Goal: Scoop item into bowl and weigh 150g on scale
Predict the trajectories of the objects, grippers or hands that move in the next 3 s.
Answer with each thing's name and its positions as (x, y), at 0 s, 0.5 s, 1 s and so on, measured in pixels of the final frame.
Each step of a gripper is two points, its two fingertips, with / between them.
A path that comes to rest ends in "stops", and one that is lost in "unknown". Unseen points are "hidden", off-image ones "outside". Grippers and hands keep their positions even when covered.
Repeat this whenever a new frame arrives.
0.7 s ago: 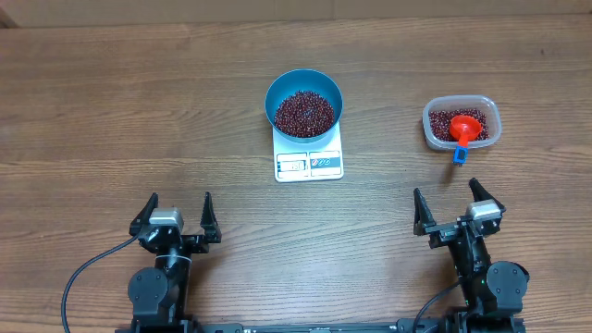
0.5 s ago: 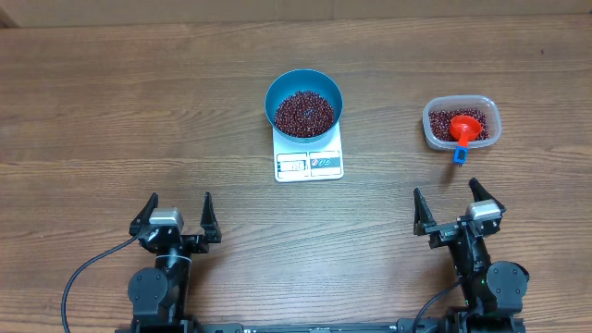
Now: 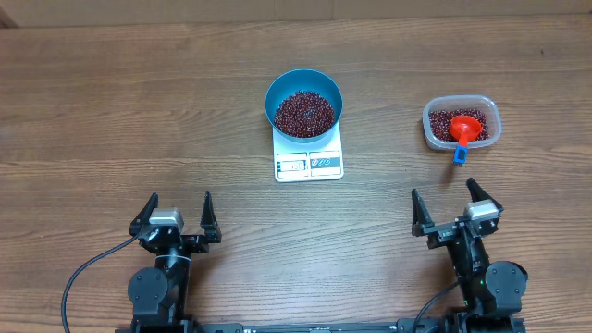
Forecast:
robot's right gripper: (415, 192)/(464, 180) (402, 197)/(450, 181) (413, 192)/(463, 180) stops

